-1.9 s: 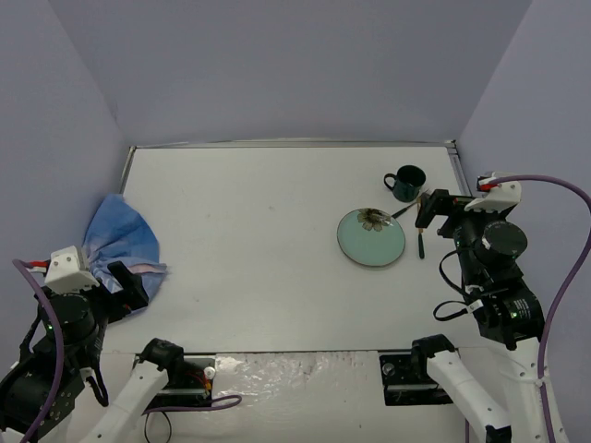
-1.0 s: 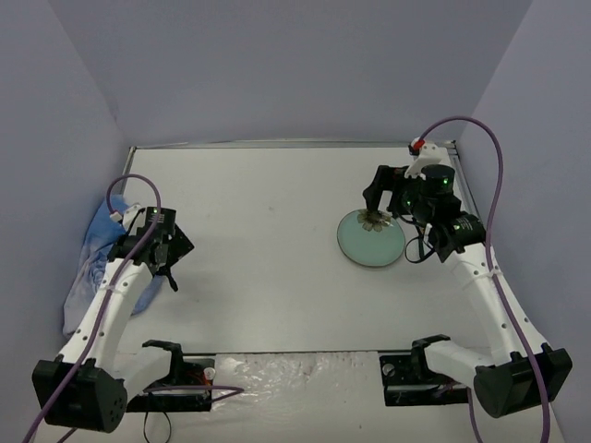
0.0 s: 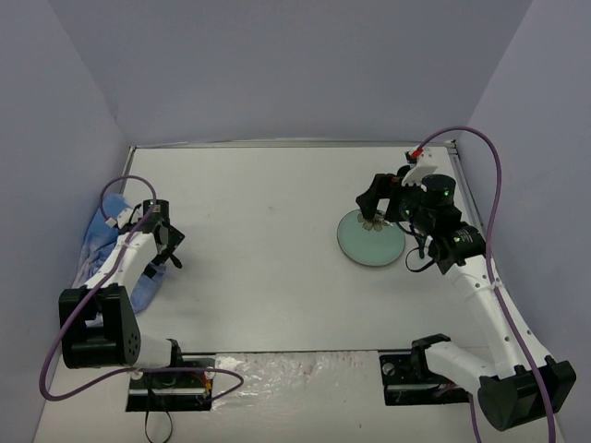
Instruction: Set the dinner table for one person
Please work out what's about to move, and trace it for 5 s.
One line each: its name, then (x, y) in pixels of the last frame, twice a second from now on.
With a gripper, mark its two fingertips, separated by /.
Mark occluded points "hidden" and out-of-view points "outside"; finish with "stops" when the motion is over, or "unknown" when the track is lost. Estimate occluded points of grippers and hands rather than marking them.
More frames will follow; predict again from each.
blue printed cloth placemat: (113, 265) (113, 265) (113, 264) (126, 243) (160, 211) (199, 239) (220, 255) (220, 255) (218, 253) (225, 250) (252, 253)
robot's left gripper: (154, 269)/(171, 247) (154, 277)/(168, 257) (154, 271)/(158, 267) (147, 205)/(147, 205) (160, 105)/(160, 105) (206, 181)/(206, 181) (205, 220)/(205, 220) (200, 271)/(200, 271) (198, 279)/(198, 279) (196, 282)/(196, 282) (194, 276)/(194, 276)
robot's right gripper: (359, 198)/(390, 197) (359, 201)/(390, 199) (359, 201)/(390, 200) (358, 202)/(388, 200) (354, 193)/(384, 192) (314, 208)/(341, 205) (280, 251)/(301, 242) (264, 224)/(285, 214) (250, 219)/(271, 204) (262, 212)/(263, 212) (318, 245)/(324, 244)

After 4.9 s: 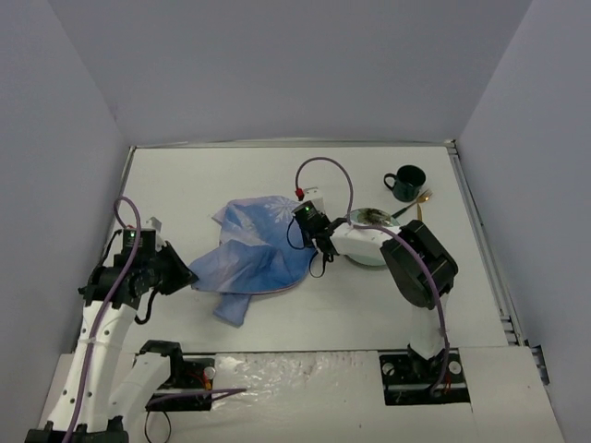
blue printed cloth placemat: (254, 252) (242, 256) (231, 260) (227, 261) (227, 261) (216, 252) (228, 186) (244, 199) (216, 182) (209, 185) (221, 220)
robot's left gripper: (196, 277)/(196, 277) (164, 254)/(164, 254) (141, 256)/(141, 256) (148, 261)/(148, 261) (149, 261)/(149, 261) (138, 217)/(138, 217) (100, 146)/(100, 146) (126, 189)/(126, 189) (123, 155)/(123, 155) (106, 180)/(106, 180) (159, 280)/(159, 280)
robot's right gripper: (315, 237)/(315, 237) (317, 254)/(338, 250) (305, 247)/(326, 242) (282, 280)/(305, 273) (283, 283)/(299, 279) (288, 235)/(288, 235) (363, 124)/(363, 124) (367, 129)/(367, 129) (298, 117)/(298, 117) (297, 113)/(297, 113) (321, 235)/(321, 235)

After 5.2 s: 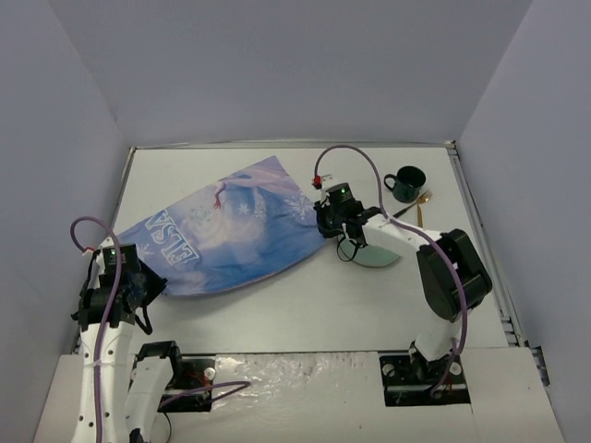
robot's left gripper: (161, 284)/(161, 284) (145, 291)/(171, 265) (150, 239)/(171, 224) (158, 248)/(171, 237) (138, 245)/(148, 233) (127, 234)/(145, 214) (168, 263)/(190, 248) (179, 290)/(198, 275) stops
robot's right gripper: (323, 228)/(324, 228) (307, 205)/(327, 199) (290, 193)/(300, 188) (292, 207)/(300, 202) (282, 194)/(290, 189) (301, 184)/(316, 178) (329, 217)/(343, 216) (320, 221)/(331, 219) (320, 216)/(323, 215) (320, 203)/(334, 199) (305, 214)/(315, 211)

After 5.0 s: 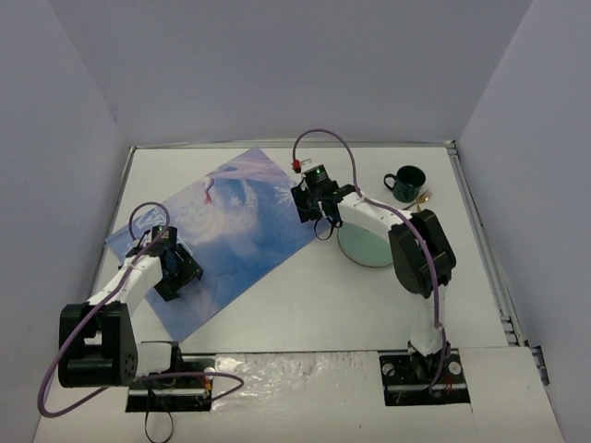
green plate with flower: (371, 237) (371, 237) (371, 237) (371, 237) (371, 237) (366, 234) (355, 229) (307, 208) (268, 195) (249, 206) (230, 217)
robot's left gripper: (180, 292)/(196, 279) (179, 295)/(194, 280) (159, 271)/(185, 250) (151, 260)/(183, 246) (171, 264)/(201, 254) (172, 263)/(202, 254) (172, 263)/(202, 254) (173, 263)/(203, 255) (169, 263)/(199, 254) stops
robot's right gripper: (305, 214)/(315, 211) (307, 217)/(317, 214) (331, 178)/(354, 177) (390, 214)/(416, 229) (384, 248)/(402, 263) (380, 241)/(390, 251) (386, 249)/(387, 249) (373, 208)/(373, 208) (284, 195)/(285, 196) (262, 212)/(263, 212) (256, 215)/(256, 215)

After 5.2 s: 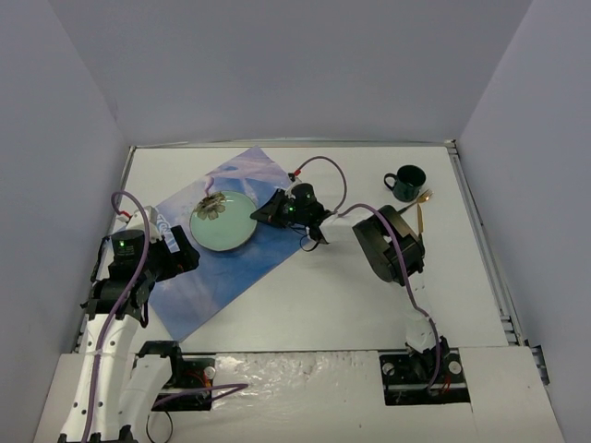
dark green mug: (407, 183) (407, 183) (407, 183) (407, 183) (407, 183) (406, 182) (401, 182) (368, 191) (327, 238) (322, 245) (317, 251)
robot's right gripper: (254, 216)/(254, 216) (258, 226)/(259, 227) (267, 209)/(289, 215) (350, 177)/(375, 190) (377, 155)/(400, 167) (394, 165)/(410, 172) (396, 171)/(396, 171) (351, 187)/(351, 187) (319, 242)/(319, 242) (306, 256)/(306, 256) (313, 268)/(319, 254)

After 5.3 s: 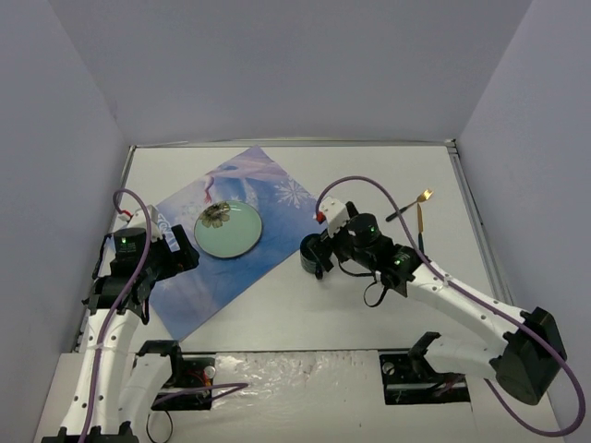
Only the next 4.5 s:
dark green mug: (315, 255) (315, 255) (315, 255) (315, 254) (316, 253) (316, 251) (319, 249) (323, 221) (298, 184) (271, 166)
robot's right gripper: (318, 250)/(340, 227) (318, 261)/(347, 253) (318, 274)/(337, 269) (320, 268)/(331, 266) (320, 265)/(328, 264) (322, 262)/(329, 261) (325, 259)/(328, 259) (335, 236)/(338, 235) (309, 181)/(311, 179) (279, 163)/(280, 162)

